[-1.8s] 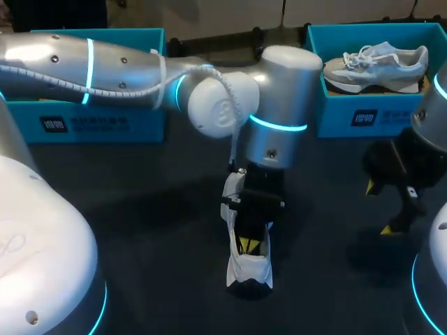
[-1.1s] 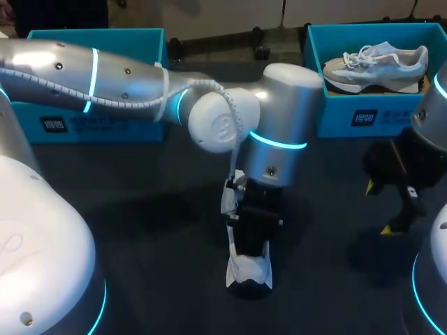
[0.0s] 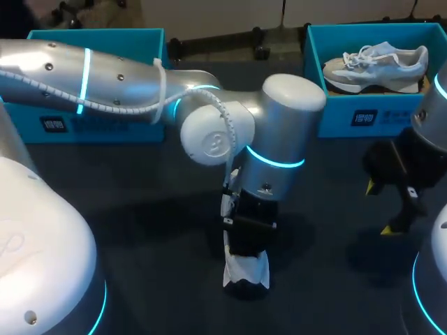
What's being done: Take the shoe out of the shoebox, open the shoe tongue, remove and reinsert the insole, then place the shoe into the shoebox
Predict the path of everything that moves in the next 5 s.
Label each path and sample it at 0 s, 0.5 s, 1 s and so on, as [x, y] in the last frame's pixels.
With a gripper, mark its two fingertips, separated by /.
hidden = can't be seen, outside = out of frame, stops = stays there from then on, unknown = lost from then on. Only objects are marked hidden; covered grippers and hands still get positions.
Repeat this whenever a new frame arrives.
robot's left gripper: [236, 263]/[236, 263] [253, 259]/[252, 259] [248, 268]/[247, 268] [249, 256]/[248, 256] [249, 244]/[248, 244] [250, 235]/[248, 235] [264, 235]/[233, 236] [267, 223]/[228, 226] [266, 204]/[227, 207] [262, 173]/[223, 177] [256, 164]/[238, 166]

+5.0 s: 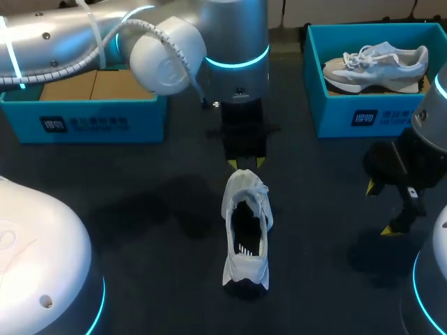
robot's left gripper: [256, 164]/[238, 166] [255, 188]/[240, 189] [252, 199]/[238, 200] [256, 200]/[244, 201] [249, 219]/[237, 219] [250, 224]/[239, 224] [258, 210]/[230, 217] [249, 205]/[208, 220] [247, 237]/[214, 266] [253, 241]/[240, 281] [247, 245]/[243, 284]

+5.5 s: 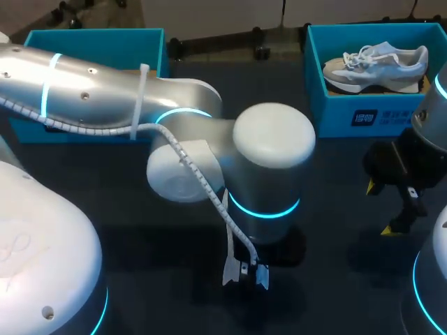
white sneaker with black logo: [247, 232] [247, 232] [247, 230] [246, 220] [231, 174] [199, 106] [149, 44] [106, 20] [97, 15] [84, 9] [72, 5]
robot's left gripper: [249, 258]/[247, 297] [252, 266]/[252, 305] [248, 278]/[249, 292] [246, 276]/[247, 284] [229, 222]/[229, 230] [192, 148]/[192, 155] [134, 85]/[133, 91] [85, 50]/[83, 55] [79, 46]/[77, 51] [52, 25]/[50, 29] [51, 27]/[48, 31]

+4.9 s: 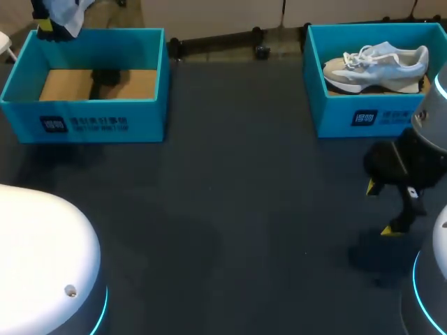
white sneaker with black logo: [71, 3] [78, 14] [84, 26] [84, 34] [81, 40] [77, 46] [80, 59] [83, 72] [89, 83] [91, 90] [95, 96]
robot's left gripper: [50, 25]/[48, 29] [34, 38]/[28, 41] [32, 42]/[24, 44] [20, 40]/[11, 40] [15, 42]/[7, 43] [20, 48]/[12, 48] [26, 59]/[19, 59] [29, 77]/[21, 76] [36, 88]/[29, 87] [40, 98]/[33, 98] [43, 104]/[36, 104]

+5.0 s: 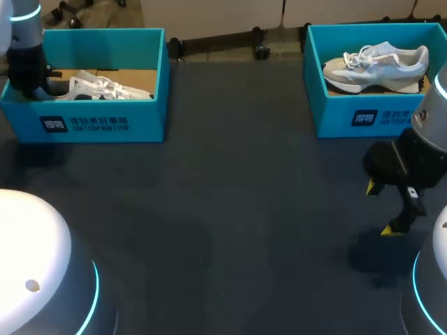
robot's left gripper: [43, 104]/[36, 104] [48, 107]/[40, 107] [60, 95]/[28, 95] [48, 74]/[12, 74] [31, 74]/outside [23, 80]/outside [22, 84]/outside stops
robot's right gripper: [386, 233]/[373, 197] [386, 233]/[373, 197] [386, 233]/[373, 197] [386, 233]/[373, 197] [386, 233]/[373, 197] [386, 233]/[373, 197] [386, 233]/[373, 197] [396, 208]/[381, 172] [401, 166]/[384, 134] [411, 128]/[412, 102] [408, 110]/[422, 92]

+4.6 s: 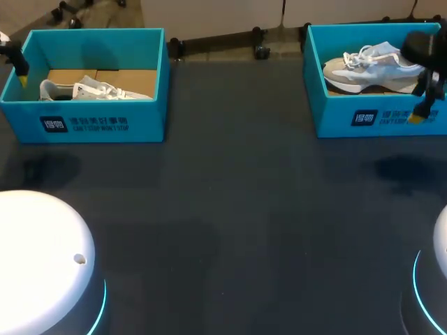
robot's right gripper: [412, 121]/[416, 96] [409, 110]/[425, 92] [424, 72]/outside [423, 59]/outside [416, 37]/outside [407, 39]/[441, 31] [412, 50]/[440, 44] [410, 58]/[439, 52] [409, 65]/[436, 60] [409, 69]/[433, 65] [405, 75]/[430, 71]

